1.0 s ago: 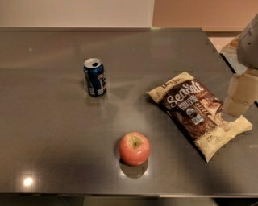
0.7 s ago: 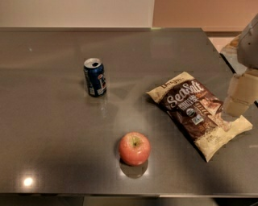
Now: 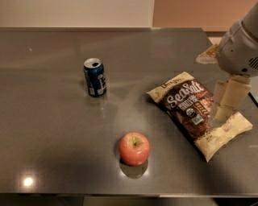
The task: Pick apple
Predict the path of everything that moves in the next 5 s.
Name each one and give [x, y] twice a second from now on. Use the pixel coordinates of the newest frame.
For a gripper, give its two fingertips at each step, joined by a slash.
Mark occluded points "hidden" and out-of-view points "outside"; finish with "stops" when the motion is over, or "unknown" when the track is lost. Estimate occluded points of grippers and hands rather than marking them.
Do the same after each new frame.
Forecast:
red apple: [135, 149] [135, 149] [135, 149] [135, 149] [135, 149] [134, 149] [133, 148] [133, 149] [133, 149] [128, 140] [123, 128]
robot gripper: [197, 60]/[213, 125] [165, 77]/[190, 144] [143, 95]/[173, 163] [132, 103]/[162, 171] [124, 109]/[153, 179] [122, 127]/[140, 170] [121, 133]/[134, 167] [120, 134]/[133, 167] [120, 134]/[133, 167] [114, 124]/[129, 159] [109, 111]/[125, 147]

